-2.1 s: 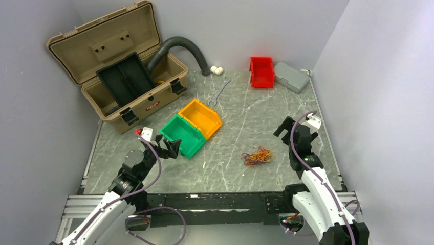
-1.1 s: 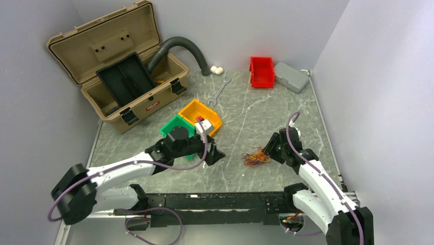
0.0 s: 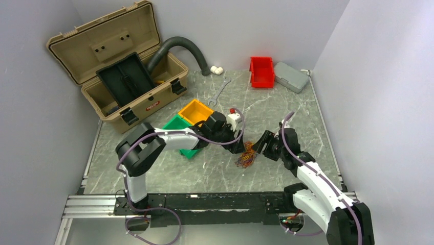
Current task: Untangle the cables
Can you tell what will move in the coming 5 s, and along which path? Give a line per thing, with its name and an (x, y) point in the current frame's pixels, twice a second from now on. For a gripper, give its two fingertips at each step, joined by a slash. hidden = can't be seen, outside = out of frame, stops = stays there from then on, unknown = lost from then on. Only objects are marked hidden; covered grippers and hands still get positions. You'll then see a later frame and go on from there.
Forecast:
tangled multicolored cable bundle: (247, 155) (248, 154) (262, 145) (272, 147) (279, 155) (281, 159) (286, 161) (284, 159) (264, 149) (247, 145) (246, 145)
thin orange cable: (247, 155) (248, 154) (247, 140) (237, 132) (223, 132) (217, 119) (198, 108) (180, 100) (177, 94) (178, 105) (182, 128)
thin dark purple cable: (246, 156) (248, 156) (261, 147) (271, 149) (277, 157) (280, 161) (286, 165) (285, 163) (264, 152) (248, 148) (247, 148)
robot's left gripper: (237, 144)/(246, 151) (247, 146)/(247, 146) (224, 129)/(224, 129) (183, 110)/(183, 110) (198, 114)/(198, 114) (201, 102)/(201, 102) (157, 88)/(157, 88) (157, 85)/(157, 85) (165, 85)/(165, 85) (169, 94)/(169, 94) (174, 119)/(174, 119)
robot's right gripper: (252, 147)/(262, 151) (255, 152)/(255, 152) (279, 145)/(279, 145) (300, 150)/(300, 151) (280, 136)/(295, 148) (256, 136)/(272, 144) (280, 145)/(289, 158) (275, 135)/(289, 146) (236, 141)/(250, 134) (244, 128)/(262, 128) (241, 139)/(259, 142)

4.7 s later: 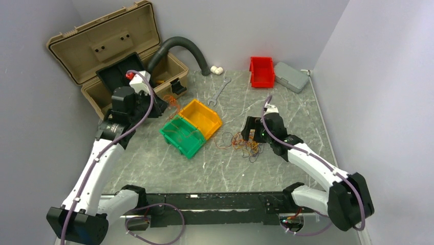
tangled multicolored cable bundle: (247, 145) (245, 145) (245, 143) (246, 128) (239, 123) (238, 123) (271, 133) (284, 141) (280, 143) stops
thin orange cable: (178, 118) (185, 137) (185, 137) (186, 136) (186, 136) (186, 136) (183, 135) (179, 130) (178, 131) stops
thin dark purple cable: (248, 148) (246, 148) (245, 147) (245, 132) (238, 127) (237, 127) (270, 136) (282, 143) (278, 146) stops
robot's left gripper: (169, 104)/(169, 104) (171, 125)/(180, 123) (184, 112)/(200, 116) (206, 131)/(217, 141) (213, 124)/(222, 140) (231, 129)/(232, 133) (205, 120)/(205, 120) (177, 107)/(177, 107) (177, 118)/(177, 118) (184, 129)/(184, 129) (187, 123)/(187, 123)
robot's right gripper: (242, 133)/(259, 134) (241, 139)/(258, 143) (251, 139)/(251, 140) (252, 124)/(253, 124) (245, 119)/(245, 119) (243, 118)/(243, 118) (291, 126)/(291, 126) (300, 141)/(300, 142) (294, 142)/(294, 142) (292, 142)/(292, 142) (290, 141)/(290, 142)

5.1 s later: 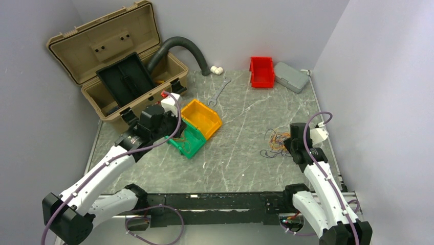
tangled multicolored cable bundle: (277, 143) (277, 143) (277, 143) (277, 143) (277, 144) (277, 144) (276, 144) (257, 140) (252, 146) (262, 146) (262, 147)
thin orange cable: (179, 134) (178, 126) (178, 122) (178, 131) (178, 133) (178, 131) (180, 135) stops
thin dark purple cable: (275, 146) (275, 146) (275, 146) (275, 146) (274, 146) (274, 147) (274, 147) (257, 146) (252, 149) (260, 149) (260, 149)
robot's left gripper: (187, 125)/(187, 125) (172, 99)/(172, 99) (177, 99)/(177, 99) (186, 122)/(186, 122) (184, 126)/(184, 126) (182, 118)/(182, 118) (182, 126)/(182, 126) (180, 127)/(195, 124) (187, 121)/(205, 125) (231, 124)/(243, 132) (257, 131)/(264, 137)
robot's right gripper: (290, 142)/(290, 142) (289, 142)/(289, 142) (289, 142)/(289, 142) (289, 142)/(289, 142) (289, 142)/(289, 142) (288, 143)/(288, 143) (287, 141)/(287, 141) (263, 134)/(264, 135) (250, 132)/(266, 136) (262, 133)/(277, 140) (263, 137)/(274, 144)

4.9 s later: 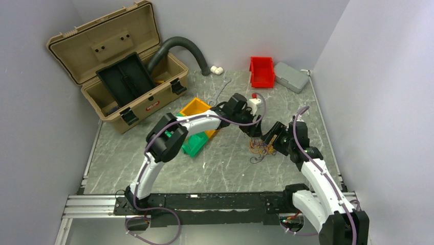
tangled multicolored cable bundle: (262, 147) (262, 147) (240, 139) (229, 139) (226, 144) (225, 143) (234, 134) (212, 149) stops
thin dark purple cable: (260, 149) (260, 149) (239, 142) (229, 142) (227, 146) (227, 145) (245, 136) (261, 140) (254, 140) (258, 154) (260, 155)
robot's left gripper: (255, 129)/(262, 136) (258, 139)/(258, 139) (242, 118)/(242, 118) (242, 121)/(242, 121) (230, 133)/(230, 133) (224, 134)/(224, 134) (203, 124)/(203, 124) (168, 123)/(168, 123) (178, 129)/(178, 129) (179, 129)/(179, 129) (182, 131)/(182, 131)
robot's right gripper: (263, 138)/(274, 145) (271, 139)/(276, 143) (286, 136)/(292, 141) (255, 138)/(265, 142) (240, 145)/(250, 147) (232, 148)/(240, 149) (266, 134)/(266, 134) (324, 119)/(324, 119) (280, 117)/(291, 124) (240, 146)/(256, 147) (234, 139)/(241, 142)

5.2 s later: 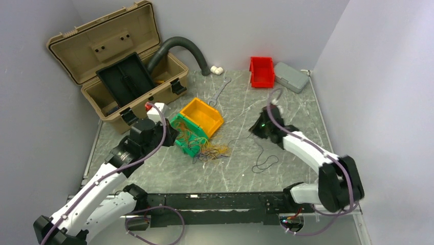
thin dark purple cable: (260, 155) (268, 108) (255, 107) (246, 114) (240, 116) stops
robot's left gripper: (178, 131)/(178, 131) (189, 142)/(189, 142) (201, 145)/(201, 145) (203, 144)/(203, 144) (203, 144)/(203, 144) (201, 143)/(201, 143) (200, 143)/(200, 143) (201, 143)/(201, 143) (192, 134)/(207, 142) (216, 109)/(229, 112) (225, 104)/(236, 105)
robot's right gripper: (251, 129)/(251, 129) (270, 81)/(270, 81) (260, 91)/(261, 91) (253, 103)/(269, 110) (249, 110)/(265, 117) (239, 111)/(255, 113) (247, 113)/(248, 113) (247, 104)/(248, 104) (248, 113)/(265, 115) (253, 110)/(268, 115) (244, 110)/(257, 115)

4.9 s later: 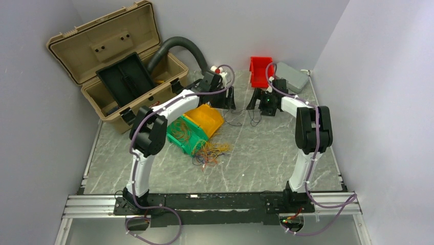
thin dark purple cable: (242, 117) (237, 120) (234, 121) (232, 123) (230, 124) (236, 129) (235, 122) (217, 99) (203, 87) (202, 109) (201, 114)
robot's left gripper: (224, 108)/(235, 109) (220, 106)/(231, 105) (222, 110)/(230, 110) (224, 113)/(231, 112) (223, 111)/(230, 109) (212, 79)/(223, 78) (191, 82)/(205, 82) (187, 103)/(200, 104) (181, 106)/(194, 107) (173, 106)/(188, 105) (171, 112)/(186, 109)
robot's right gripper: (246, 109)/(260, 114) (234, 115)/(248, 118) (230, 121)/(245, 121) (227, 126)/(243, 124) (234, 125)/(234, 125) (241, 127)/(241, 127) (237, 107)/(237, 107) (229, 67)/(229, 67) (212, 55)/(212, 55) (209, 80)/(209, 80) (206, 104)/(206, 104)

